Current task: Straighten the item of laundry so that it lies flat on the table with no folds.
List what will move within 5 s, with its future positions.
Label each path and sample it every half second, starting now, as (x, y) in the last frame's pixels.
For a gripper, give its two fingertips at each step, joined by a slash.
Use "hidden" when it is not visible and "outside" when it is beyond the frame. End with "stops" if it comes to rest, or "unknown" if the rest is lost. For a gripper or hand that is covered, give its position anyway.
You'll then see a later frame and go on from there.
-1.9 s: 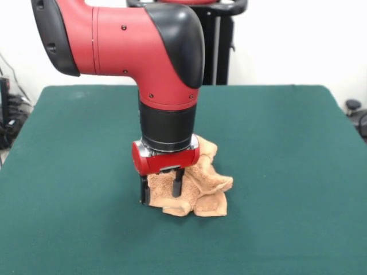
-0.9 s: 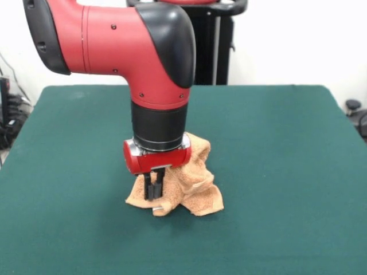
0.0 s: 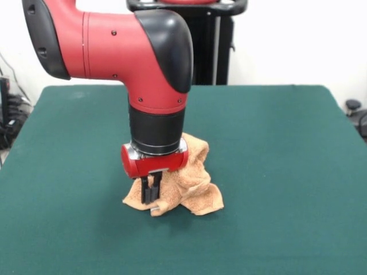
orange towel: (174, 176) (174, 176) (174, 178) (174, 178) (172, 176) (167, 172) (162, 171) (159, 170) (157, 171) (145, 172) (140, 173)
gripper: (154, 201)/(154, 201) (154, 203)/(154, 203) (153, 205)/(153, 205) (153, 206)/(153, 206) (152, 205)/(152, 205) (131, 200)/(131, 200) (118, 197)/(118, 197) (118, 197)/(118, 197) (116, 198)/(116, 198) (92, 197)/(92, 197) (54, 187)/(54, 187)

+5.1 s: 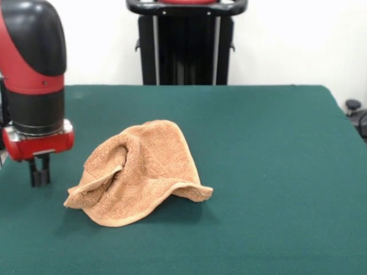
gripper: (46, 184)/(46, 184) (19, 170)/(19, 170) (9, 158)/(9, 158) (22, 142)/(22, 142) (47, 126)/(47, 126) (70, 106)/(70, 106) (100, 99)/(100, 99) (155, 103)/(155, 103) (186, 110)/(186, 110) (189, 126)/(189, 126) (192, 158)/(192, 158)

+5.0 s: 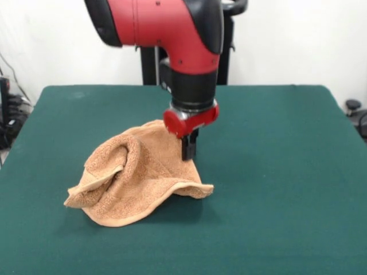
gripper: (192, 158)/(192, 158) (192, 165)/(192, 165) stops

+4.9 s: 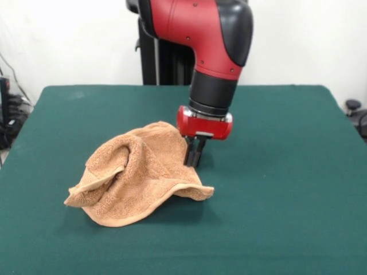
gripper: (193, 165)/(193, 165) (192, 162)/(192, 162) (192, 159)/(192, 159) (187, 164)/(187, 164) (187, 168)/(187, 168) (204, 169)/(181, 170) (210, 172)/(186, 173) (226, 176)/(202, 177) (246, 179)/(223, 181) (244, 188)/(220, 189) (236, 203)/(211, 205)

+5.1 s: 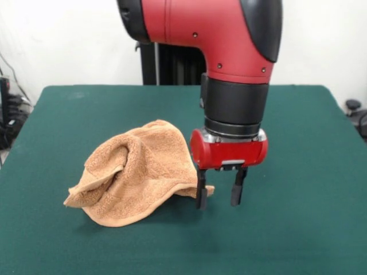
gripper: (234, 205)/(209, 207) (221, 213)/(195, 215) (211, 215)/(186, 218) (212, 212)/(188, 215) (212, 191)/(187, 194) (210, 176)/(183, 178) (208, 181)/(182, 184) (190, 201)/(166, 205) (185, 206)/(162, 209) stops

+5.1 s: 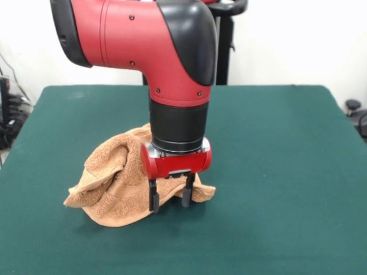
gripper: (186, 205)/(162, 209) (172, 204)/(169, 205) (169, 203)/(169, 203) (170, 203)/(169, 203) (182, 202)/(157, 205) (182, 202)/(157, 205) (185, 198)/(161, 202) (188, 195)/(164, 198) (179, 195)/(172, 196) (174, 196)/(174, 196) (175, 196)/(175, 196)

